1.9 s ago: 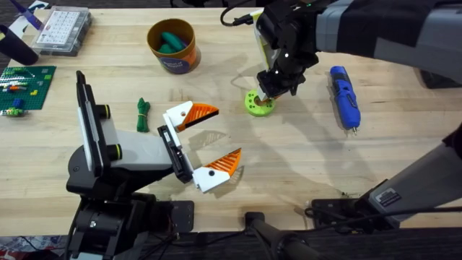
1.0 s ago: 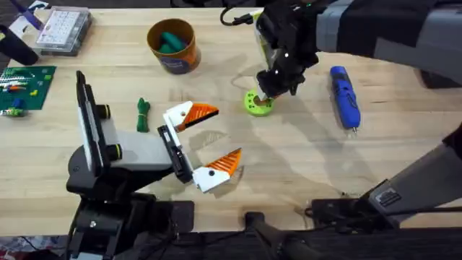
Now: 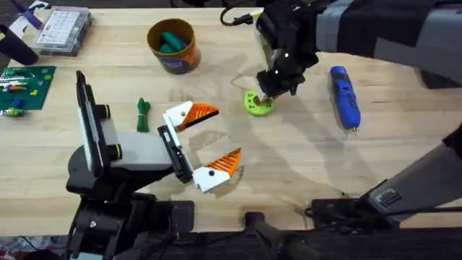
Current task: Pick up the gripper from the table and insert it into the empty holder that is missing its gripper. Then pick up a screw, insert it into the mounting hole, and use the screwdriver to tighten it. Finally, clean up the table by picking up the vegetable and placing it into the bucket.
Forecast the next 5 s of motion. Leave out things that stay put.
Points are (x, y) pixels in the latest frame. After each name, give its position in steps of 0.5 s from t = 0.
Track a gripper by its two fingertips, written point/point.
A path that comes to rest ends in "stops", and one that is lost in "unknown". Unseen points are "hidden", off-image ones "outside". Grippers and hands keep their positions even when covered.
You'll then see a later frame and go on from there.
robot's right gripper: (268, 98)/(270, 97) (258, 103)/(280, 93) (258, 98)/(282, 88) (258, 97)/(283, 87) (258, 98)/(279, 89) (262, 96)/(275, 91) (263, 96)/(274, 91) (265, 94)/(277, 90) (265, 95)/(276, 91) stops

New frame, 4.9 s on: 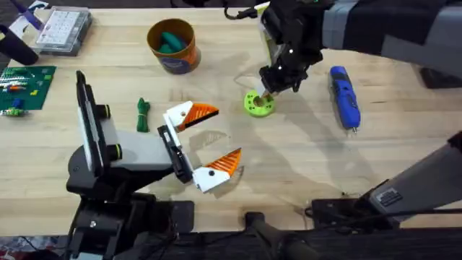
small dark screw: (268, 99) (268, 99) (268, 99) (269, 99) (274, 83) (283, 69) hidden hidden hidden hidden hidden
robot's right gripper: (267, 95)/(274, 92) (269, 94)/(271, 93) (270, 94)/(270, 94) (269, 93)/(269, 93) (273, 81)/(273, 81) (287, 72)/(287, 72) (264, 56)/(264, 56) (208, 78)/(208, 78) (200, 90)/(200, 90) (187, 104)/(187, 104) (187, 105)/(187, 105)

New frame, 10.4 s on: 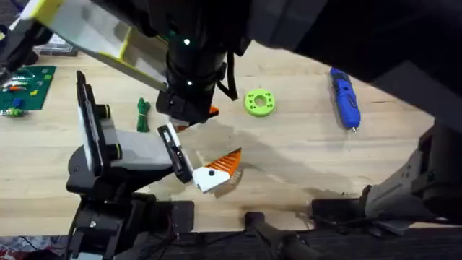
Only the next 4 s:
robot's left gripper: (220, 113)/(241, 149) (220, 113)/(241, 149) (220, 113)/(240, 149) (220, 113)/(240, 149) (220, 113)/(241, 149) (220, 113)/(241, 149) (220, 113)/(241, 149) (220, 113)/(241, 149) (229, 129)/(230, 131)
robot's right gripper: (184, 112)/(184, 112) (184, 113)/(184, 113) (184, 114)/(184, 114) (184, 114)/(184, 114) (181, 125)/(187, 101) (181, 128)/(193, 85) (190, 114)/(206, 69) (218, 102)/(241, 61) (219, 111)/(243, 72)

